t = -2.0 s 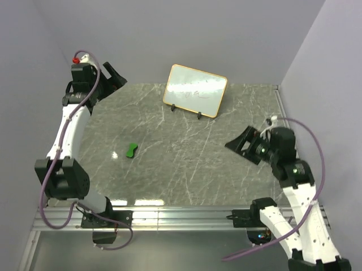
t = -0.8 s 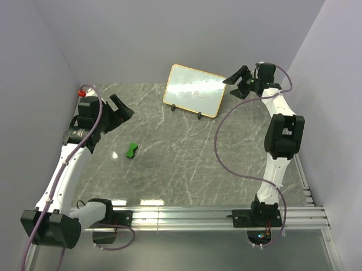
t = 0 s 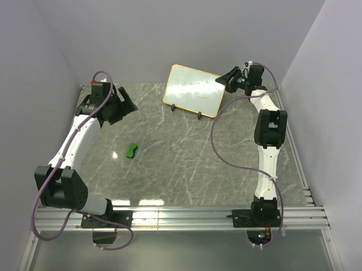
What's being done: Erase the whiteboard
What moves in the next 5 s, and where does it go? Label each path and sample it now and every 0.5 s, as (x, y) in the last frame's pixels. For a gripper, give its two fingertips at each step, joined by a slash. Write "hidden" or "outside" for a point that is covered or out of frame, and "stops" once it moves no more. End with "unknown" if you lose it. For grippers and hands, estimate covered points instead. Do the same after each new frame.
yellow-framed whiteboard: (195, 91) (190, 92) (193, 96) (195, 101) (196, 103) (196, 104) (197, 110) (197, 112) stops
green eraser: (132, 150) (132, 150) (132, 150) (132, 150) (132, 150) (133, 148) (150, 124) (198, 121) (201, 120) (188, 121) (202, 117)
wire stand with black feet: (189, 102) (186, 103) (185, 104) (184, 104) (183, 104) (183, 105) (183, 107) (186, 110) stops
robot's left gripper: (122, 117)/(137, 108) (125, 132)/(142, 124) (125, 148)/(142, 143) (126, 148)/(140, 146) (129, 152)/(137, 151) (133, 150)/(134, 150) (152, 124)/(152, 124) (197, 123)/(197, 123) (200, 122)/(201, 122) (185, 124)/(185, 124) (197, 119)/(197, 119)
robot's right gripper: (215, 80)/(218, 86) (212, 90)/(213, 92) (214, 98)/(215, 99) (216, 105)/(216, 106) (216, 108)/(217, 108) (216, 108)/(217, 109) (215, 117)/(216, 117) (211, 125)/(211, 125) stops

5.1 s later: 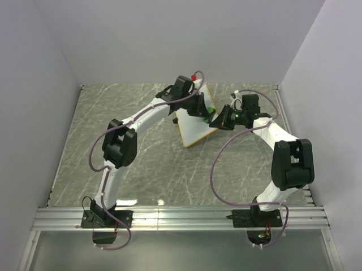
green eraser: (209, 115) (208, 115) (201, 115) (198, 115) (187, 113) (176, 112) (190, 107) (195, 105) (183, 104) (194, 104) (182, 100)
robot's left gripper: (208, 117)/(208, 117) (198, 113)/(198, 113) (184, 116)/(185, 116) (202, 117)/(203, 117) (187, 114)/(188, 114) (176, 114)/(176, 114) (196, 109)/(196, 109) (195, 106)/(196, 106) (182, 107)/(182, 107) (191, 106)/(191, 106) (184, 103)/(184, 103)
robot's right gripper: (210, 126)/(210, 126) (209, 127)/(210, 127) (209, 127)/(209, 127) (209, 127)/(209, 127) (208, 130)/(208, 130) (208, 132)/(208, 132) (206, 134)/(206, 134) (205, 135)/(206, 135) stops

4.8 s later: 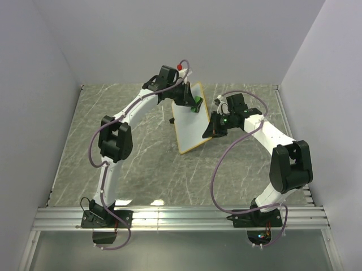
yellow-framed whiteboard: (191, 118) (201, 108) (208, 95) (211, 95) (214, 95) (215, 91) (212, 85) (205, 93) (198, 106) (193, 116) (191, 122)
green eraser: (196, 104) (160, 93) (160, 114) (164, 122) (169, 129) (187, 134) (181, 136) (152, 127) (136, 138) (134, 145) (135, 142)
wire stand with black feet: (186, 111) (186, 111) (186, 111) (183, 118) (180, 126) (185, 135) (188, 138) stops
robot's left gripper: (196, 105)/(196, 105) (160, 96)/(160, 96) (160, 116)/(161, 116) (177, 98)/(178, 98) (175, 126)/(175, 126) (188, 139)/(189, 138) (183, 133)/(183, 133) (155, 129)/(155, 129) (121, 151)/(135, 144) (119, 149)/(135, 142) (120, 147)/(135, 139)
robot's right gripper: (203, 137)/(204, 137) (211, 128)/(211, 128) (216, 118)/(216, 118) (222, 129)/(222, 129) (223, 125)/(223, 125) (220, 118)/(221, 118) (220, 110)/(220, 110) (218, 114)/(219, 114) (210, 131)/(210, 131) (207, 137)/(207, 137) (204, 144)/(204, 144)

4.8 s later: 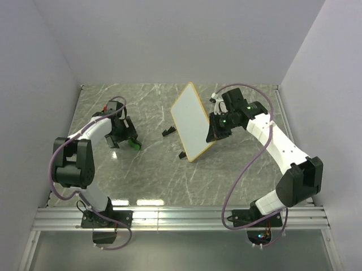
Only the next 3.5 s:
yellow-framed whiteboard: (193, 121) (187, 123) (183, 124) (183, 126) (186, 128) (188, 130) stops
robot's left gripper: (119, 147)/(135, 139) (120, 147)/(135, 139) (120, 147)/(135, 141) (120, 148)/(135, 141) (122, 147)/(137, 140) (122, 144)/(137, 137) (116, 118)/(132, 110) (113, 113)/(130, 103)
robot's right gripper: (207, 141)/(207, 141) (202, 142)/(203, 142) (200, 144)/(200, 144) (196, 145)/(201, 143) (196, 141)/(214, 135) (206, 132)/(225, 127) (213, 112)/(234, 111) (211, 140)/(228, 138)

